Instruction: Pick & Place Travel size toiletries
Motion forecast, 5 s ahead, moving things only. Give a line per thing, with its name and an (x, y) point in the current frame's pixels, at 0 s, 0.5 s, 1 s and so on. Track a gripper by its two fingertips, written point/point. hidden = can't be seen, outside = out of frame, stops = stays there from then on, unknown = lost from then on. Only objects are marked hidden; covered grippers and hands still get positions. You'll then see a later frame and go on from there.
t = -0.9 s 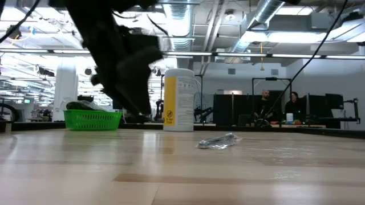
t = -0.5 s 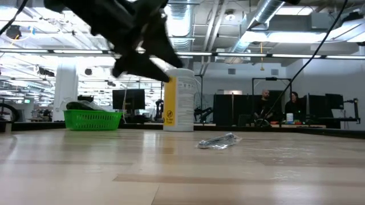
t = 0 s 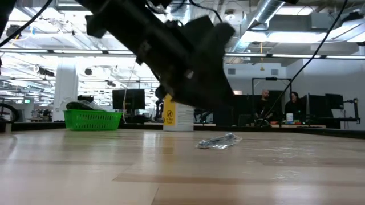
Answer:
clear plastic toiletry packet: (219, 142) (219, 142) (202, 102) (179, 38) hidden hidden hidden hidden hidden hidden hidden
robot's left gripper: (219, 110)/(236, 106) (215, 151)/(233, 152) (207, 156)/(210, 157) (198, 45)/(199, 41) outside outside outside outside outside outside outside
robot's right gripper: outside outside outside outside outside outside outside/(245, 1) outside outside outside outside

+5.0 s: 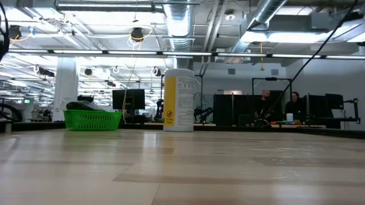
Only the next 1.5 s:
robot's right gripper: outside outside outside (314, 10)/(309, 14)

